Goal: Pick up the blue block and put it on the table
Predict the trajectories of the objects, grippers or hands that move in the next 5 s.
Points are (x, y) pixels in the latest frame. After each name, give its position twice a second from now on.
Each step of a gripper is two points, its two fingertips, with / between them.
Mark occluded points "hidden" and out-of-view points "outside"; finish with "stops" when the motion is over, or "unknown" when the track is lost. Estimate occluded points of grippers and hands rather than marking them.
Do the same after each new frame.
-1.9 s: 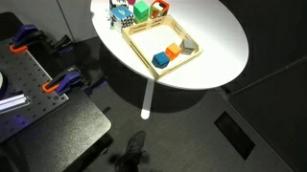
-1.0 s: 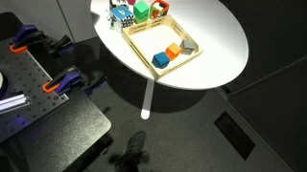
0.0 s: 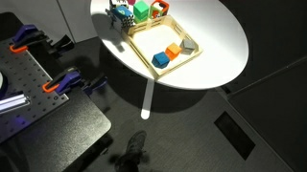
gripper: outside outside outside outside (158, 25)/(143, 6) (166, 42)/(154, 24) (169, 56)/(158, 39) (168, 65)/(157, 49) (167, 67)/(157, 53) stops

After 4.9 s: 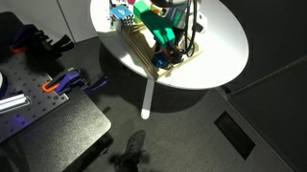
blue block: (161, 60) (161, 60) (161, 60) (161, 59) (163, 58) (163, 57) (166, 56) (173, 55) (182, 59) (185, 66) (183, 76)
gripper: (168, 67)/(157, 53) (167, 67)/(157, 52) (167, 67)/(157, 53) (169, 67)/(160, 55) (169, 65)/(163, 56) (170, 63)/(164, 54) (172, 58)/(165, 50) (180, 58)/(173, 49) (191, 62)/(184, 52) (191, 70)/(185, 60) (191, 80)/(185, 70)

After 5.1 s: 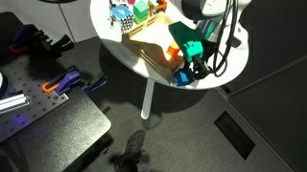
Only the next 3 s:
blue block: (184, 77) (188, 82) (192, 79) (189, 78) stops
gripper: (191, 81)/(185, 71) (196, 86)/(190, 76) (199, 84)/(193, 74) (197, 82)/(189, 67) (197, 75)/(188, 60) (190, 60)/(180, 45) (174, 47)/(162, 31)

